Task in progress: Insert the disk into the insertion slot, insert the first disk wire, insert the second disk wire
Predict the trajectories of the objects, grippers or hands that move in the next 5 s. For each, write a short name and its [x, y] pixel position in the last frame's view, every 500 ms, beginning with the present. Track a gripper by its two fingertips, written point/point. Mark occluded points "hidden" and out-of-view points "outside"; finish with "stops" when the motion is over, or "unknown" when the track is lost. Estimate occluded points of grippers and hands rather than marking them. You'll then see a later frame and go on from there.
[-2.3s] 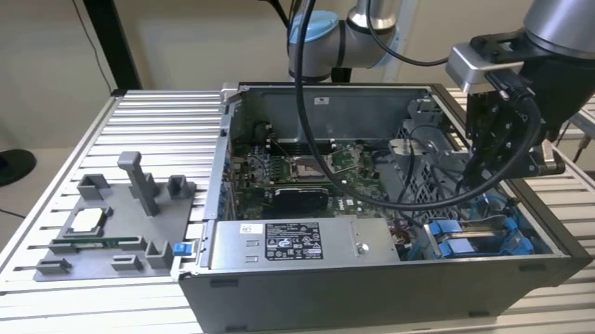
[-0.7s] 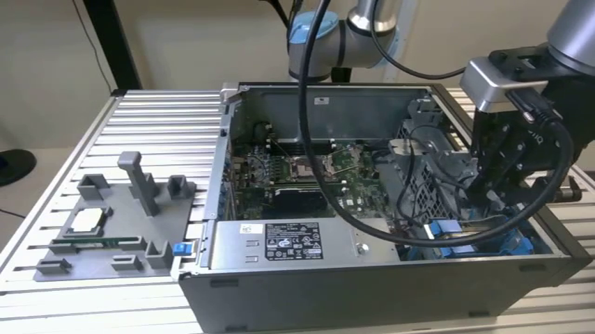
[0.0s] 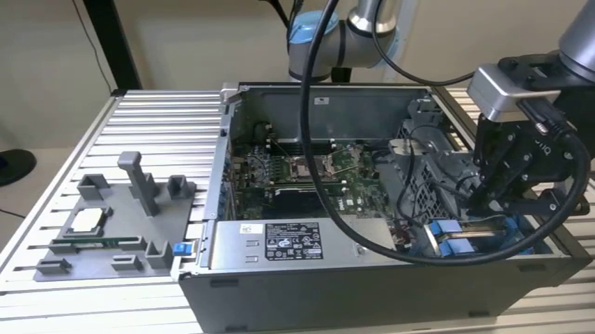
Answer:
black disk power cable: [451, 192] [451, 192] [451, 192] [453, 191] [454, 190] [456, 189] [460, 187] [463, 187] stops
gripper: [479, 208]/[479, 208] [479, 209]/[479, 209] [480, 209]/[480, 209] [479, 210]/[479, 210] [482, 211]/[482, 211] [488, 212]/[488, 212] [494, 211]/[494, 211] [501, 211]/[501, 211] stops

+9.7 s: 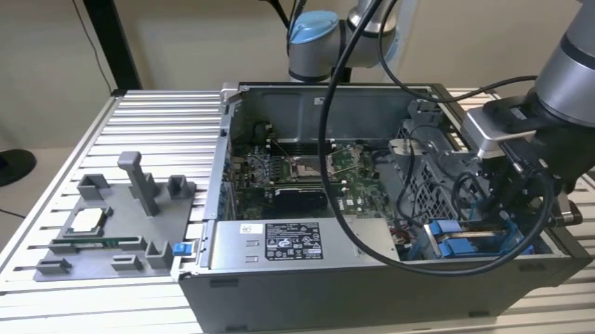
gripper: [493, 215]/[493, 215] [493, 216]/[493, 216] [492, 215]/[492, 215] [493, 216]/[493, 216] [493, 216]/[493, 216] [492, 217]/[492, 217] [490, 220]/[490, 220] [487, 223]/[487, 223] [487, 223]/[487, 223] [478, 198]/[503, 242] [477, 190]/[510, 247]

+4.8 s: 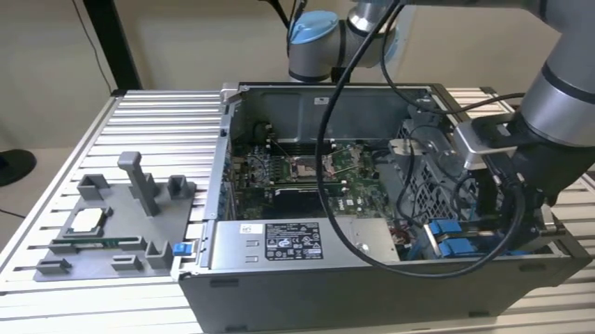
gripper: [476, 191]/[508, 248] [480, 185]/[514, 242] [487, 173]/[524, 231] [489, 170]/[527, 227] [489, 170]/[527, 227] [489, 169]/[527, 227] [489, 169]/[527, 227] [490, 169]/[528, 227] [501, 169]/[540, 226] [515, 168]/[557, 225] [518, 168]/[561, 224]

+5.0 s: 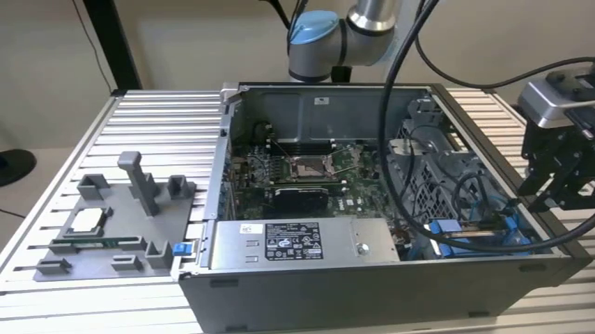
gripper: [518, 168]/[561, 224] [513, 168]/[554, 225] [513, 168]/[553, 224] [513, 167]/[553, 224] [509, 168]/[548, 224] [507, 166]/[544, 222] [507, 166]/[542, 222] [506, 164]/[540, 221] [511, 194]/[511, 194] stops

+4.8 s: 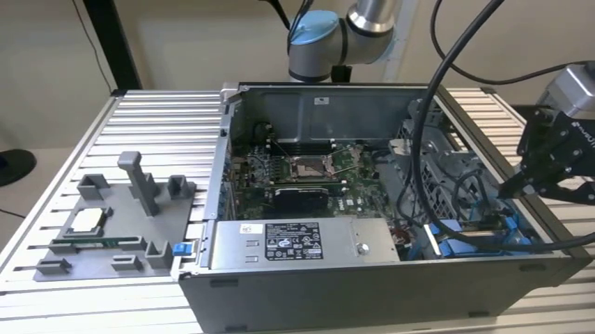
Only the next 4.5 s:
thin black disk cable: [466, 175] [466, 172] [467, 168] [467, 164] [467, 160] [465, 159] [460, 160] [455, 160] [450, 161] [447, 161]
gripper: [510, 192]/[510, 192] [510, 187]/[510, 187] [509, 181]/[509, 181] [509, 175]/[509, 175] [511, 168]/[511, 168] [514, 161]/[514, 161] [513, 160]/[513, 160] [504, 164]/[504, 164] [494, 169]/[494, 169] [484, 174]/[484, 174]

